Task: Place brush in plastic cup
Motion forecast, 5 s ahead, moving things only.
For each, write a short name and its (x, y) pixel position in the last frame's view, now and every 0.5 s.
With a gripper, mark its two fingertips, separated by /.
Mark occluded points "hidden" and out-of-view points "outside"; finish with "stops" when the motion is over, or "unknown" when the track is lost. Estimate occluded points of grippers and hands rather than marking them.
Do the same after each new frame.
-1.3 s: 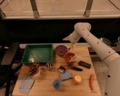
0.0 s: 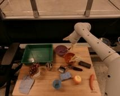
orange bowl: (70, 58) (70, 58) (70, 58) (70, 58) (70, 58) (70, 58) (70, 58) hidden hidden hidden (72, 56)
robot's right gripper: (71, 51)/(63, 42) (71, 51)/(63, 42) (71, 51)/(63, 42) (74, 54)/(66, 45) (78, 62)/(69, 52) (76, 65)/(67, 56) (76, 66)/(66, 56) (70, 70)/(59, 63) (71, 71)/(60, 64) (72, 73)/(62, 66) (70, 73)/(65, 69)

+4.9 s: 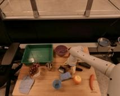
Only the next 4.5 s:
black-handled brush: (70, 69) (71, 69) (72, 68) (71, 66) (68, 67) (66, 69) (63, 73) (61, 76) (61, 78) (61, 79)
blue sponge: (66, 76) (67, 78) (68, 80) stops
blue plastic cup: (57, 84) (57, 84) (57, 84) (57, 84) (57, 84) (57, 84) (57, 84) (57, 84) (57, 84) (56, 88)
robot's right gripper: (70, 73)/(65, 68) (68, 71)/(67, 70) (69, 69)/(68, 69) (69, 66)/(69, 65) (64, 68)/(63, 68) (64, 68)/(63, 68) (60, 73)/(59, 73) (58, 76)/(57, 76) (58, 79)/(56, 78) (60, 82)/(54, 76)

